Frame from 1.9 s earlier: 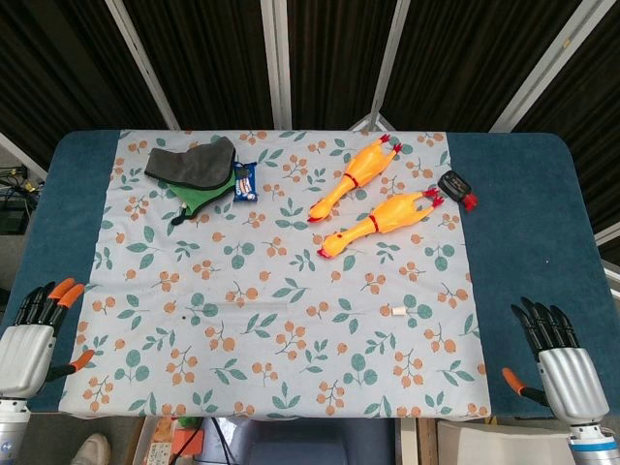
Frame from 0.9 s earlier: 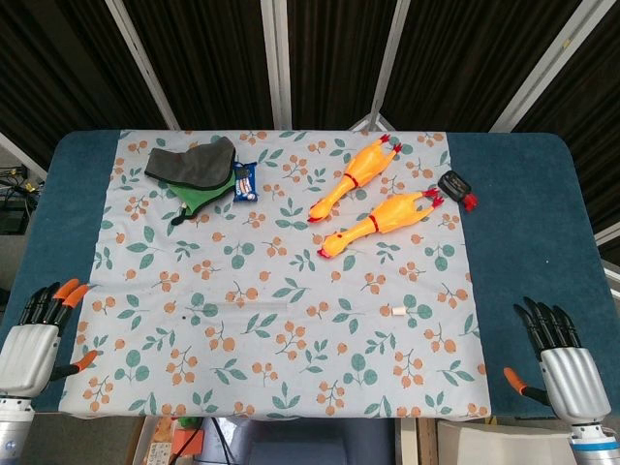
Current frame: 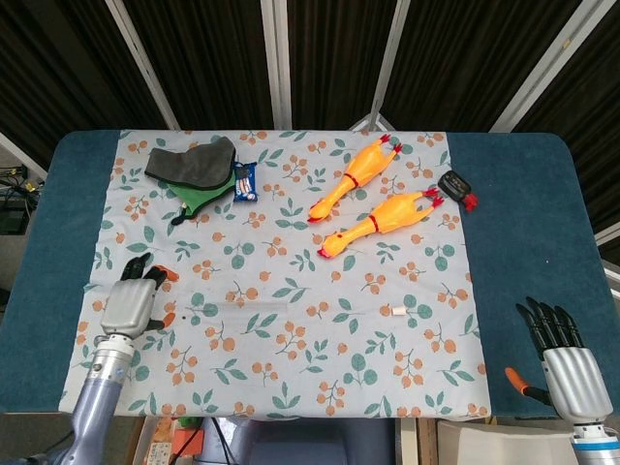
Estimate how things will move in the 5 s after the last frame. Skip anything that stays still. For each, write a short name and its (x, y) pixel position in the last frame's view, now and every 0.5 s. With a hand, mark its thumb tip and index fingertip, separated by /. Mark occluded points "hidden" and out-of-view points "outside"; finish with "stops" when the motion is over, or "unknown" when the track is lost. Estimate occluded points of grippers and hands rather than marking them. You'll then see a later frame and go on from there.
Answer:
clear glass test tube: (247, 308) (247, 308) (247, 308) (247, 308) (247, 307) (247, 304) (246, 299) (242, 294) (233, 287) (225, 277) (225, 270)
left robot hand: (173, 314)/(177, 278) (212, 310)/(214, 286) (228, 314)/(230, 296) (233, 310)/(234, 297) (236, 309)/(237, 298) (238, 307)/(238, 296) (238, 301)/(237, 291) (233, 297)/(232, 286) (223, 292)/(222, 281) (214, 282)/(213, 271) (212, 275)/(210, 264)
right robot hand: (507, 368)/(516, 304) (506, 368)/(515, 304) (507, 367)/(517, 304) (507, 367)/(518, 303) (507, 367)/(518, 303) (507, 367)/(517, 303) (507, 368)/(518, 304) (507, 368)/(518, 304) (504, 367)/(513, 303) (475, 358)/(476, 297) (426, 350)/(418, 304)

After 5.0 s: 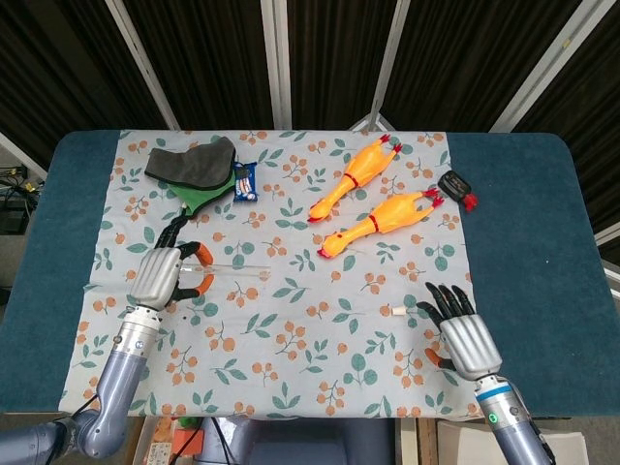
clear glass test tube: (225, 270) (225, 269) (226, 265) (226, 262) (224, 261) (224, 259) (225, 259) (231, 258) (251, 254) (277, 247) (291, 243)
small white stopper: (399, 311) (399, 311) (399, 311) (399, 311) (399, 311) (399, 311) (398, 308) (396, 298) (400, 262) (397, 238) hidden
left robot hand: (212, 275)/(210, 264) (212, 274)/(211, 263) (213, 270)/(212, 259) (213, 267)/(212, 256) (212, 266)/(211, 255) (210, 265)/(209, 253) (213, 264)/(212, 253) (219, 264)/(218, 252) (241, 261)/(239, 250) (268, 254)/(265, 244) (282, 251)/(278, 241)
right robot hand: (426, 350)/(418, 304) (408, 334)/(400, 302) (405, 326)/(399, 304) (404, 320)/(400, 301) (402, 318)/(399, 303) (400, 316)/(397, 303) (399, 313)/(397, 301) (398, 303)/(396, 292) (401, 267)/(399, 256) (397, 243)/(395, 232) (387, 234)/(382, 223)

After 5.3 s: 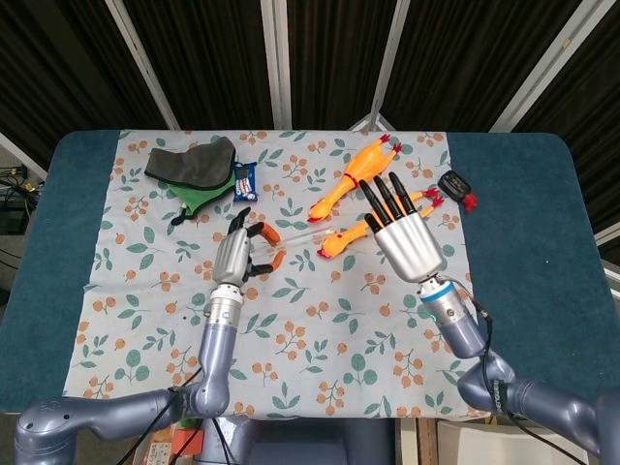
clear glass test tube: (292, 242) (287, 241) (288, 243) (291, 244) (294, 246) (298, 248) (301, 249) (304, 250) (306, 250) stops
left robot hand: (284, 251)/(279, 241) (277, 251)/(273, 241) (279, 253)/(276, 242) (282, 255)/(279, 245) (285, 257)/(281, 247) (288, 259)/(284, 249) (292, 259)/(288, 249) (295, 261)/(290, 250) (298, 260)/(294, 250) (301, 260)/(297, 250) (304, 260)/(300, 250)
right robot hand: (379, 235)/(371, 226) (365, 235)/(360, 224) (357, 235)/(352, 224) (354, 236)/(349, 225) (352, 239)/(346, 228) (350, 240)/(345, 230) (349, 242)/(344, 231) (349, 242)/(343, 231) (350, 242)/(344, 231) (348, 242)/(342, 232) (350, 243)/(331, 214)

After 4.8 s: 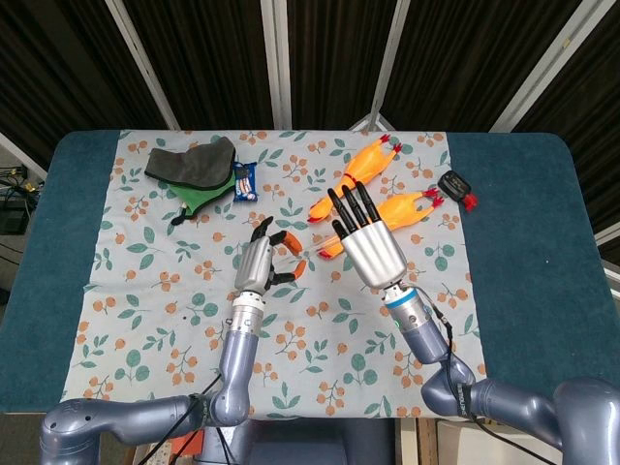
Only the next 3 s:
clear glass test tube: (310, 251) (307, 251) (301, 255) (289, 266) (271, 283) (266, 288) (266, 288)
small white stopper: hidden hidden (344, 244) (330, 258) (312, 275) stops
left robot hand: (304, 261)/(300, 251) (301, 260)/(297, 250) (295, 263)/(291, 252) (282, 274)/(280, 264) (260, 289)/(259, 274) (234, 293)/(229, 257) (197, 283)/(189, 231)
right robot hand: (346, 243)/(338, 232) (358, 243)/(329, 200) (369, 243)/(342, 200) (378, 241)/(352, 196) (381, 243)/(356, 196) (385, 251)/(365, 205) (411, 269)/(409, 217)

